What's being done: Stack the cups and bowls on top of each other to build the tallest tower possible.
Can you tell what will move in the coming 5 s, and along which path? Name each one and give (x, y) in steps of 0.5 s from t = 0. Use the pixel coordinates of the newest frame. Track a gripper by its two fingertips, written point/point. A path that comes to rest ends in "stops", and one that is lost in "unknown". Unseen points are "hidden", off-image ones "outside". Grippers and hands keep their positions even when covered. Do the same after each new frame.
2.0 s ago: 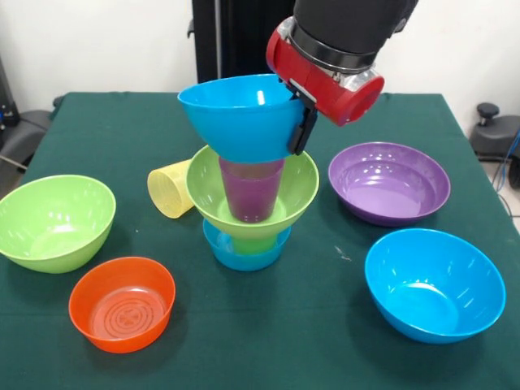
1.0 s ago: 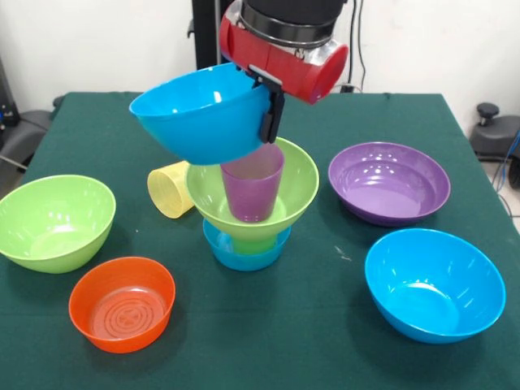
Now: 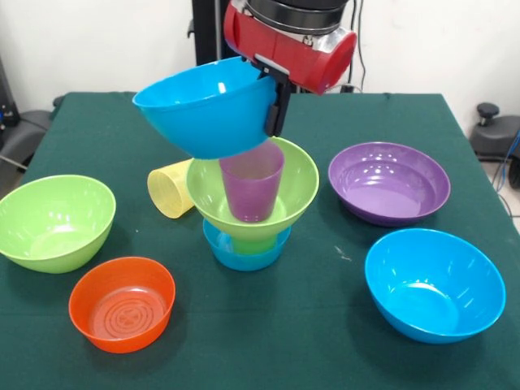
large blue bowl: (206, 106) (229, 109) (251, 111) (240, 106) (233, 85) (232, 87) (229, 105) (235, 118) (236, 112) (228, 104) (224, 102)
gripper: (265, 134)/(265, 134) (290, 138)/(290, 138) (308, 139)/(308, 139) (300, 137)/(300, 137) (290, 120)/(290, 120) (290, 119)/(290, 119) (279, 145)/(279, 145) (283, 160)/(283, 160) (285, 153)/(285, 153) (274, 148)/(274, 148) (268, 147)/(268, 147)

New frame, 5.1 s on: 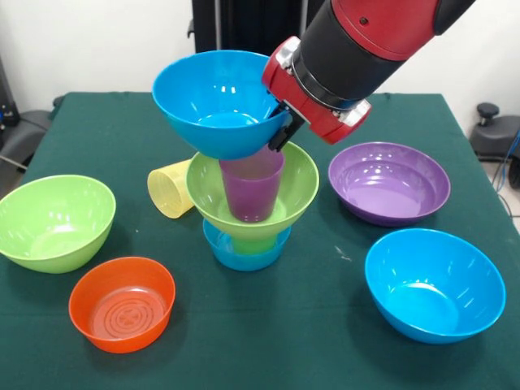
large blue bowl: (223, 102) (225, 106) (228, 115) (237, 123) (240, 124) (235, 121) (228, 117) (231, 116) (241, 118) (243, 119) (244, 121)
gripper: (268, 148)/(268, 148) (269, 150)/(269, 150) (273, 159)/(273, 159) (286, 169)/(286, 169) (288, 168)/(288, 168) (282, 166)/(282, 166) (273, 162)/(273, 162) (276, 161)/(276, 161) (287, 162)/(287, 162) stops

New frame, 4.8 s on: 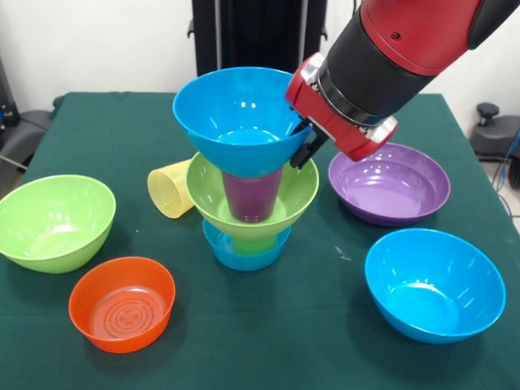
gripper: (289, 164)/(289, 164) (290, 166)/(290, 166) (290, 167)/(290, 167) (290, 168)/(290, 168) (305, 180)/(278, 155) (306, 180)/(279, 155) (308, 179)/(281, 155) (312, 178)/(284, 152) (318, 174)/(289, 147) (329, 154)/(298, 127) (339, 121)/(306, 91)

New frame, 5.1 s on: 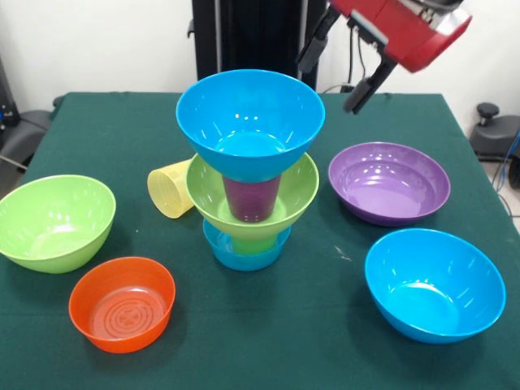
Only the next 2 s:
gripper: (341, 113)/(308, 82) (355, 88)/(319, 54) (371, 83)/(331, 47) (380, 101)/(340, 66) (414, 127)/(366, 95)

